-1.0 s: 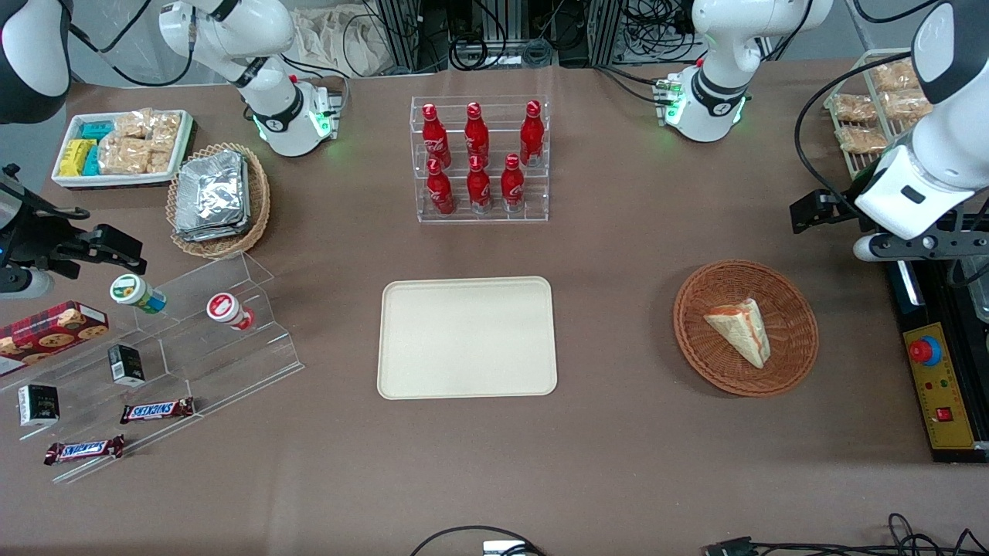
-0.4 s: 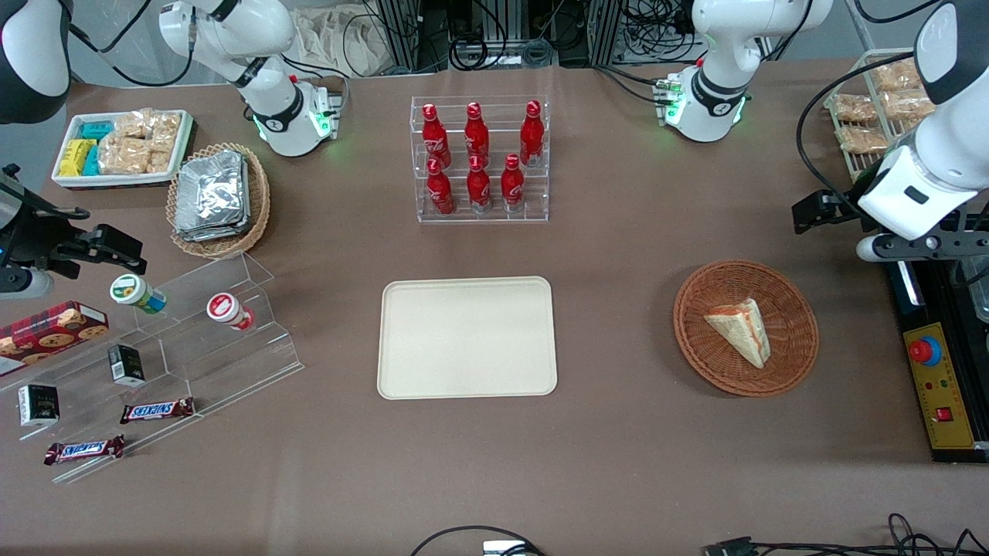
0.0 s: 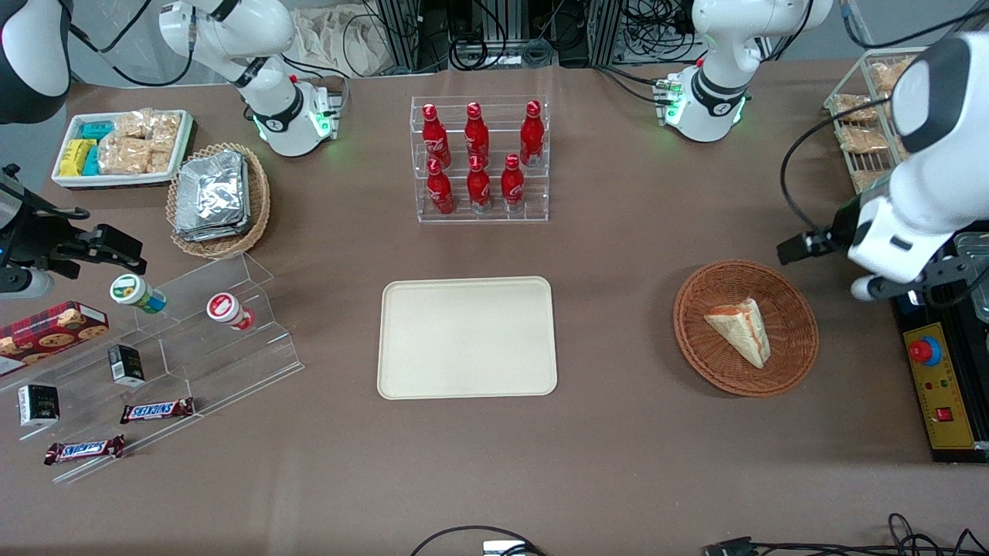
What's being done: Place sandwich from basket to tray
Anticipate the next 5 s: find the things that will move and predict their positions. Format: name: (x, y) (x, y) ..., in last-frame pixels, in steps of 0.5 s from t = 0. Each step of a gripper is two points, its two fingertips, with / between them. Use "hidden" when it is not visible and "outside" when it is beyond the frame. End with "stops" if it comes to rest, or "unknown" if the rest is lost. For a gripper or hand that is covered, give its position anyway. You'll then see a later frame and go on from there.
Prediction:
triangular sandwich: (742, 330) (742, 330) (742, 330) (742, 330) (742, 330) (736, 329) (690, 329) (604, 333) (539, 330) hidden (532, 335)
gripper: (784, 258)/(838, 244) (745, 315)/(786, 293) (725, 327)/(761, 306) (733, 331)/(766, 308) (726, 334)/(756, 314) (728, 328)/(741, 322) (700, 317)/(711, 318) (592, 319)/(602, 322) (544, 321)/(553, 323) (532, 323)/(540, 324) (527, 326)/(554, 331)

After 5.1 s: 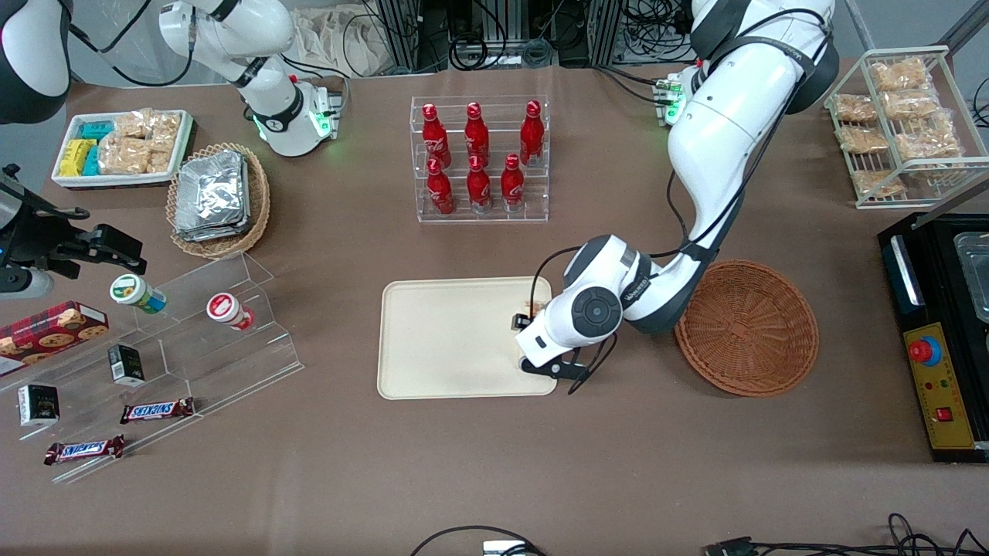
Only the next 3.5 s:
gripper: (524, 328)/(558, 334) (559, 338)/(607, 342) (727, 291)/(783, 282) (809, 238)/(870, 229) (790, 224)/(850, 215) (795, 219)/(855, 209) (809, 230)/(872, 227) (807, 241)/(870, 238)

